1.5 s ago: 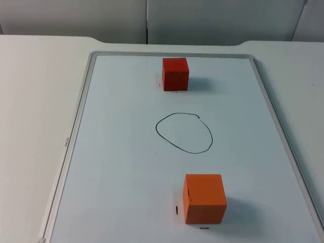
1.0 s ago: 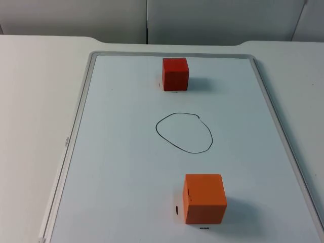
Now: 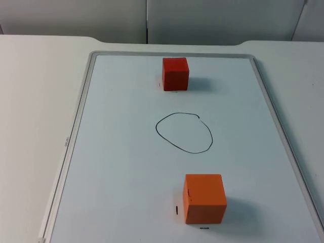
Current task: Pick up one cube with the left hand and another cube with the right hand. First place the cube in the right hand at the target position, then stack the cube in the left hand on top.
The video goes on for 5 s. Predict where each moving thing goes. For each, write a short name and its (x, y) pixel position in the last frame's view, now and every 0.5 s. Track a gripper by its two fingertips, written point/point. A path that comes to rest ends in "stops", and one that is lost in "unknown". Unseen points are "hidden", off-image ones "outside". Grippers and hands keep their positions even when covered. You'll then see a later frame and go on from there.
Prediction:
red cube: (176, 74) (176, 74) (176, 74) (176, 74) (176, 74) (180, 74) (177, 67) hidden hidden hidden hidden
robot's left gripper: outside outside (162, 30)/(207, 28) (162, 53)/(203, 52) (162, 68)/(202, 68) (170, 70)/(194, 70) (168, 57)/(192, 58) outside outside outside (31, 85)/(65, 96)

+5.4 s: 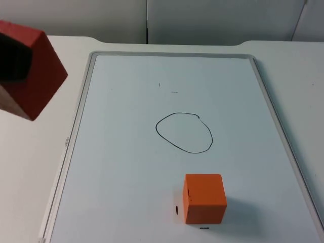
red cube: (24, 70) (14, 73) (8, 75) (8, 75) (8, 75) (9, 79) (10, 88) (11, 97) (11, 99) (10, 95) (9, 93)
orange cube: (205, 198) (205, 198) (205, 198) (205, 198) (205, 198) (214, 176) (237, 119) (261, 62) hidden hidden hidden
robot's left gripper: outside/(3, 65) outside outside outside outside outside outside outside outside outside outside
robot's right gripper: outside outside (230, 111)/(247, 65) (214, 201)/(220, 154) (208, 216)/(212, 170) (196, 220)/(199, 183) (197, 209)/(200, 181) (238, 78)/(250, 49) outside stops

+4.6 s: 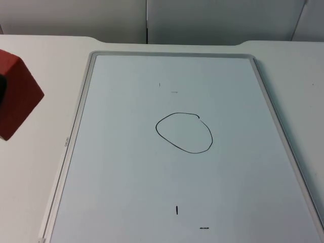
red cube: (10, 94) (9, 93) (9, 93) (9, 93) (9, 86) (9, 86) (9, 86) (9, 86) (9, 86) (25, 77) (121, 27)
orange cube: hidden hidden (236, 65) (185, 94) (194, 120) (191, 124) stops
robot's left gripper: outside outside outside outside outside outside outside outside outside outside/(29, 70) (116, 19)/(145, 32)
robot's right gripper: outside outside (221, 69)/(246, 52) (171, 96)/(192, 84) (181, 123)/(200, 112) (179, 127)/(197, 116) (171, 128)/(197, 114) (169, 30)/(213, 13) outside stops

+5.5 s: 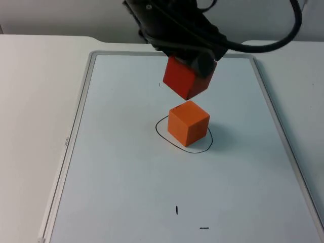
red cube: (189, 73) (191, 85) (192, 96) (192, 98) (192, 100) stops
robot's left gripper: (185, 63)/(208, 76) (196, 76)/(217, 89) (188, 87)/(208, 99) (188, 92)/(208, 104) (187, 94)/(207, 106) (184, 92)/(207, 107) outside outside outside outside outside

